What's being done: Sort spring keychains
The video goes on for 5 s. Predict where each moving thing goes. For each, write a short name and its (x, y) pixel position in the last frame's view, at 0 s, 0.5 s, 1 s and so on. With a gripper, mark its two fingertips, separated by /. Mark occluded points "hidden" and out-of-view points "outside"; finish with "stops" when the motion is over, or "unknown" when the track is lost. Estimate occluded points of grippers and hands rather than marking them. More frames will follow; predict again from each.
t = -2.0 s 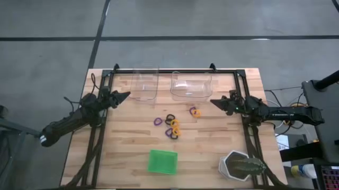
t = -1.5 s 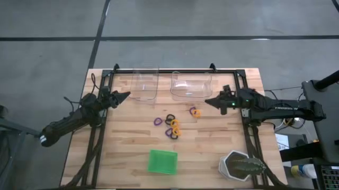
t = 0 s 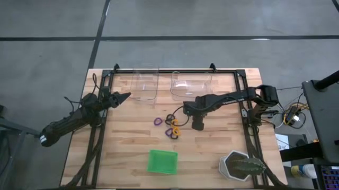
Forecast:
robot's right gripper: (195, 118)/(196, 115) (195, 119)/(195, 115) (195, 118)/(195, 118) (192, 119)/(192, 119) (180, 114)/(180, 114) (182, 96)/(182, 96) (189, 84)/(189, 84) (193, 92)/(193, 92) (190, 93)/(193, 90) (180, 101)/(182, 97) (176, 118)/(175, 112)

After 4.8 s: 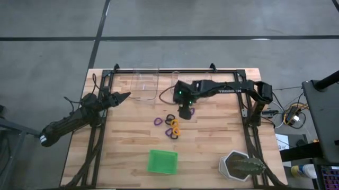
orange spring keychain: (175, 123) (175, 123) (175, 123) (174, 123) (174, 123) (173, 123) (169, 120) (169, 113) (175, 98) (182, 84) hidden
robot's right gripper: (178, 112)/(178, 107) (174, 120)/(173, 115) (174, 122)/(174, 117) (178, 125)/(177, 120) (177, 125)/(177, 120) (173, 125)/(173, 122) (170, 121)/(170, 121) (170, 109)/(170, 109) (177, 98)/(177, 97) (185, 80)/(185, 80) (190, 83)/(190, 83)

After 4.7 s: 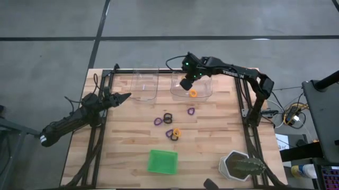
orange spring keychain: (185, 79) hidden hidden hidden hidden (191, 91) hidden hidden (191, 91) stops
robot's right gripper: (187, 79)/(187, 79) (192, 86)/(193, 86) (194, 91)/(195, 90) (193, 90)/(194, 89) (191, 91)/(194, 88) (185, 86)/(189, 83) (173, 91)/(176, 86) (169, 109)/(171, 103) (172, 126)/(173, 120) (178, 138)/(178, 133) (178, 139)/(178, 135)

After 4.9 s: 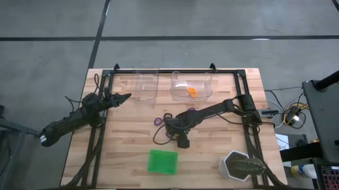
orange spring keychain: (176, 132) hidden hidden hidden hidden hidden hidden hidden hidden (188, 91) hidden
robot's left gripper: (131, 94)/(131, 94) (131, 94)/(131, 94) (131, 94)/(131, 94) (132, 94)/(132, 94) (132, 94)/(132, 94) (132, 94)/(132, 94) (132, 94)/(132, 94) (132, 94)/(132, 94) (131, 93)/(131, 93) (129, 88)/(128, 87) (143, 88)/(145, 90)
robot's right gripper: (179, 140)/(178, 135) (180, 137)/(180, 136) (174, 130)/(174, 130) (175, 116)/(175, 116) (179, 96)/(179, 96) (185, 84)/(185, 83) (188, 91)/(188, 91) (188, 92)/(190, 90) (183, 91)/(186, 86) (173, 92)/(176, 86) (172, 88)/(174, 82)

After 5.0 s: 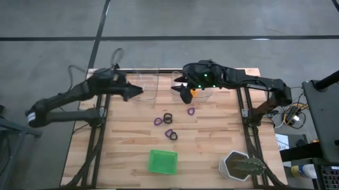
robot's left gripper: (143, 88)/(145, 90) (160, 98)/(162, 104) (167, 110)/(169, 115) (169, 113)/(170, 119) (169, 114)/(170, 120) (169, 117)/(170, 118) (175, 116)/(175, 116) (172, 117)/(172, 118) (168, 118)/(168, 120) (168, 123)/(168, 124) (167, 128)/(167, 132)
robot's right gripper: (172, 88)/(174, 82) (177, 86)/(179, 79) (178, 86)/(180, 79) (178, 85)/(180, 78) (178, 85)/(180, 78) (178, 85)/(179, 79) (178, 86)/(179, 79) (178, 86)/(179, 79) (177, 87)/(178, 80) stops

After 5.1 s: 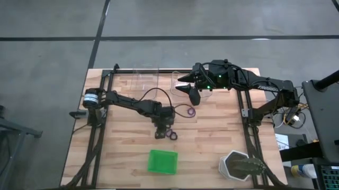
black spring keychain: (167, 125) (167, 125) (166, 125) hidden hidden (154, 90) hidden (148, 91) (149, 92) hidden hidden
robot's left gripper: (167, 125)/(167, 130) (168, 123)/(168, 128) (168, 123)/(168, 128) (166, 125)/(166, 125) (166, 116)/(166, 116) (154, 89)/(154, 89) (146, 85)/(146, 85) (147, 84)/(149, 86) (152, 83)/(155, 86) (168, 97)/(169, 102) (171, 107)/(172, 112)

